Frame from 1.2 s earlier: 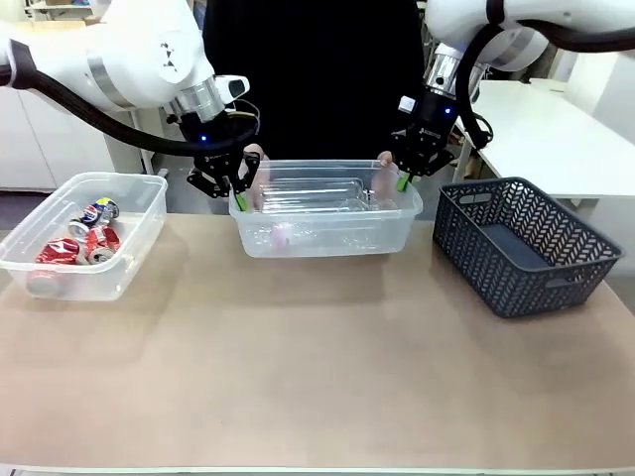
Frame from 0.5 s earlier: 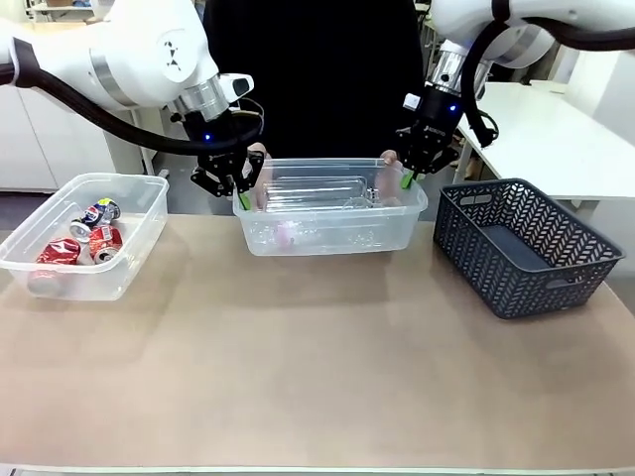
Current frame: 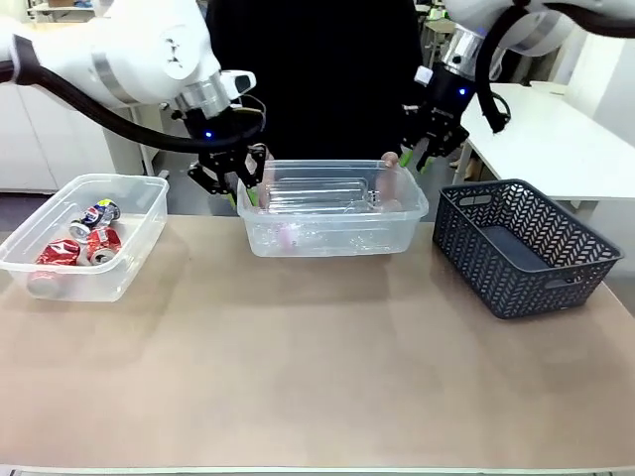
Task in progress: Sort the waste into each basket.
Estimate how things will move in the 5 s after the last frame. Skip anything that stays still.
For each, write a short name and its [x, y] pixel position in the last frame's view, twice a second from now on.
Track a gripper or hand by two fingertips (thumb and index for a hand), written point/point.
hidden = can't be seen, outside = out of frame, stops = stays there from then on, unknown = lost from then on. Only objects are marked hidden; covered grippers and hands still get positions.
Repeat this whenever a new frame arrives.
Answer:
clear plastic bin with bottles: [331, 207] [330, 207] [329, 209] [328, 211] [327, 208] [323, 201] [309, 179] [248, 205] [205, 238] [199, 243] [198, 243]
hand on the left: [266, 159]/[264, 204] [266, 159]/[264, 205] [265, 160]/[263, 207] [263, 162]/[262, 209] [259, 162]/[260, 206] [253, 157]/[256, 198] [247, 137]/[241, 165] [231, 152]/[230, 169] [220, 175]/[226, 192] outside outside
hand on the right: [389, 164]/[385, 201] [388, 164]/[384, 201] [387, 165]/[383, 203] [387, 166]/[383, 205] [386, 164]/[382, 203] [384, 157]/[382, 197] [380, 148]/[378, 196] [312, 179]/[314, 211] [266, 209]/[269, 228] [344, 217]/[350, 231] [392, 222]/[399, 231]
robot's left gripper: [255, 204]/[240, 208] [258, 176]/[220, 186] [263, 176]/[218, 189] [262, 176]/[217, 188] [256, 154]/[208, 167] [190, 224]/[137, 220] [196, 211]/[148, 216] [59, 174]/[67, 235] [50, 147]/[65, 219] [49, 154]/[63, 223] [49, 154]/[63, 223]
robot's right gripper: [429, 172]/[395, 160] [433, 177]/[398, 165] [438, 183]/[398, 170] [437, 182]/[397, 169] [476, 166]/[432, 155] [568, 232]/[517, 232] [551, 229]/[505, 221] outside outside outside outside

